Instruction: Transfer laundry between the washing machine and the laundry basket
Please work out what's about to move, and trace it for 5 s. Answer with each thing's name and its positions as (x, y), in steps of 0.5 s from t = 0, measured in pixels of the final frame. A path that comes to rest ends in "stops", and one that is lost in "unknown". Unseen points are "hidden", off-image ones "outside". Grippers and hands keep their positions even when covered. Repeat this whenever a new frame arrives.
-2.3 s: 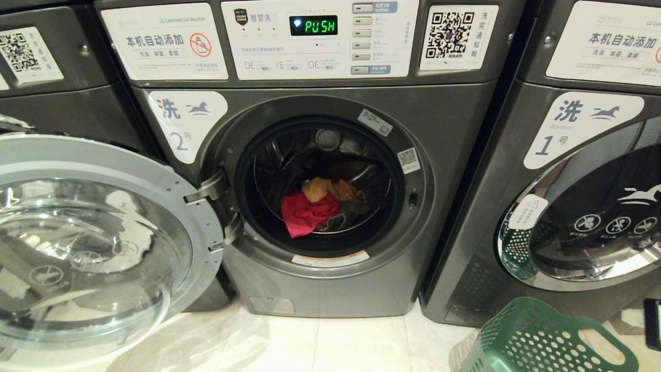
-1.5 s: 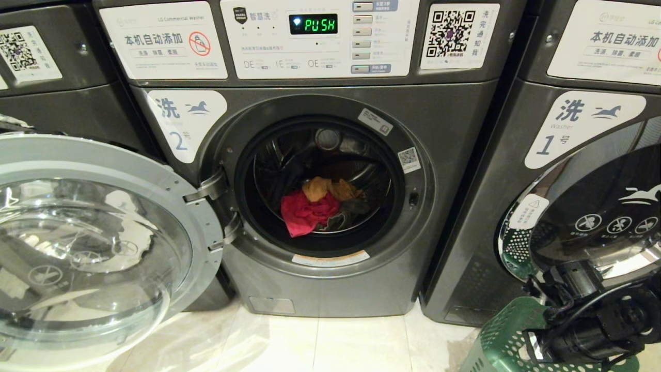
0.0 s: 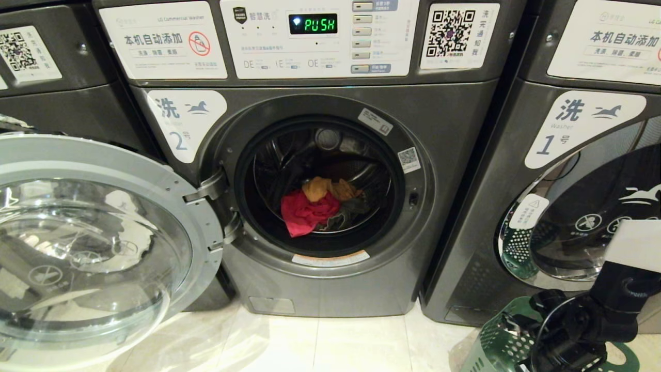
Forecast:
green plastic laundry basket: (545, 349) (549, 348) (553, 347) (533, 345) (516, 346) (500, 347) (485, 347) (477, 347) stops
robot's right gripper: outside outside outside (530, 356) (513, 347) (504, 338) (484, 319) (472, 320) (474, 318) (438, 326) (443, 329)

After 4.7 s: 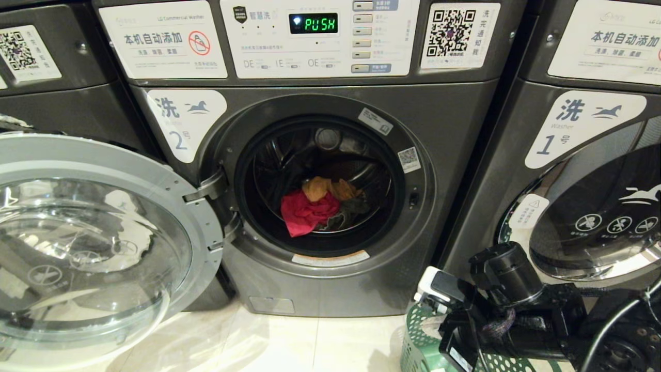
green plastic laundry basket: (475, 348) (475, 348) (475, 348) (488, 348) (502, 348) (516, 348) (530, 348) (537, 348) (537, 348) (538, 347) (542, 344)
red cloth: (308, 213) (308, 213) (308, 213) (317, 212) (328, 212) (338, 211) (349, 210) (354, 210) (354, 210) (355, 206) (356, 194)
mustard yellow cloth: (329, 189) (329, 189) (329, 189) (338, 189) (347, 188) (356, 188) (364, 188) (369, 188) (369, 188) (369, 184) (371, 169)
robot's right gripper: (436, 325) (455, 325) (487, 313) (500, 323) (504, 323) (504, 322) (514, 297) (506, 265) (509, 265) (507, 263) (505, 258)

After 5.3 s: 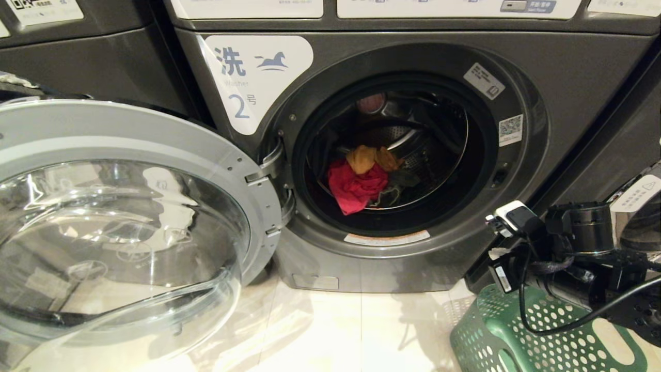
green plastic laundry basket: (545, 342) (552, 338) (556, 331) stops
red cloth: (356, 185) (357, 168) (357, 162) stops
mustard yellow cloth: (372, 159) (374, 139) (375, 130) stops
robot's right gripper: (503, 253) (486, 250) (463, 223) (429, 206) (393, 176) (394, 169) (401, 177) (411, 169) (416, 164) (416, 164) (410, 157)

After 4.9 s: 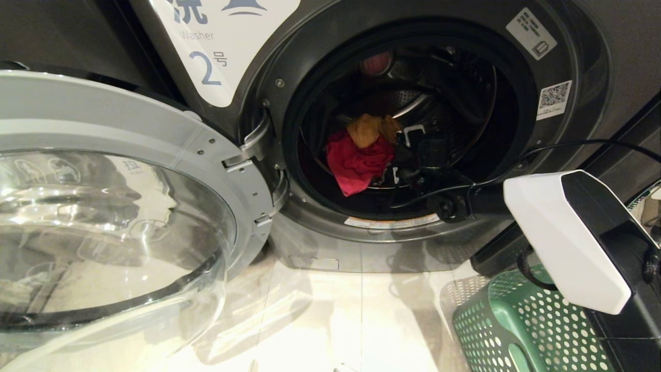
green plastic laundry basket: (556, 331) (556, 331) (556, 331) (558, 332) (589, 356) (599, 364) stops
red cloth: (357, 162) (357, 162) (357, 162) (362, 163) (427, 167) (445, 170) stops
mustard yellow cloth: (375, 130) (375, 130) (375, 130) (379, 131) (442, 137) (461, 141) stops
robot's right gripper: (412, 158) (405, 160) (412, 186) (435, 188) (445, 185) (480, 193) (471, 179) (472, 163) (468, 166) (480, 181) (483, 186)

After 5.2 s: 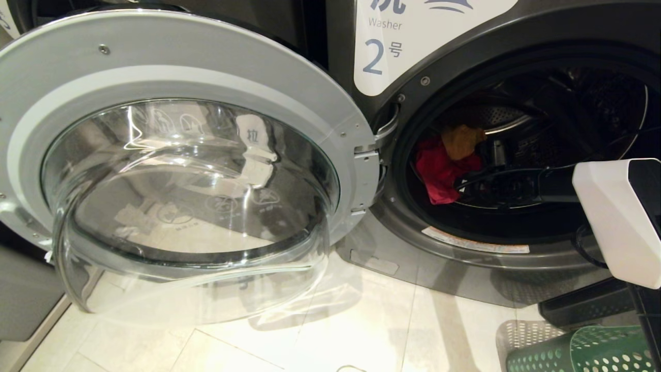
robot's right gripper: (480, 185) (470, 175) (470, 180) (474, 181) (472, 181) (470, 172) (460, 162) (460, 150) (461, 161) (460, 171) (474, 172)

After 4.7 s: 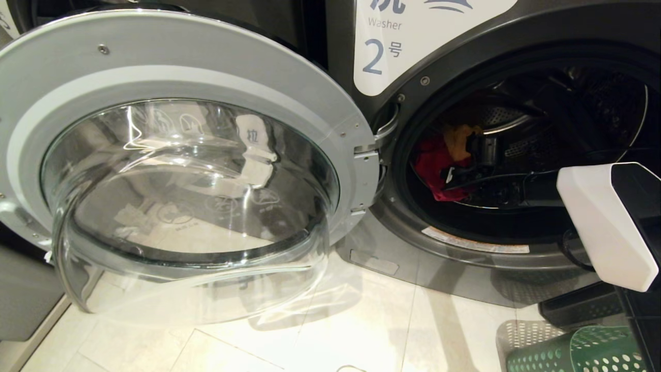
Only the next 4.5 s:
red cloth: (444, 167) (444, 167) (444, 166) (443, 166) (444, 167) (445, 168) (447, 171) (453, 174) (462, 172) (464, 173)
robot's right gripper: (465, 171) (476, 176) (470, 182) (468, 181) (470, 179) (469, 158) (463, 160) (480, 146) (497, 147) (497, 152)

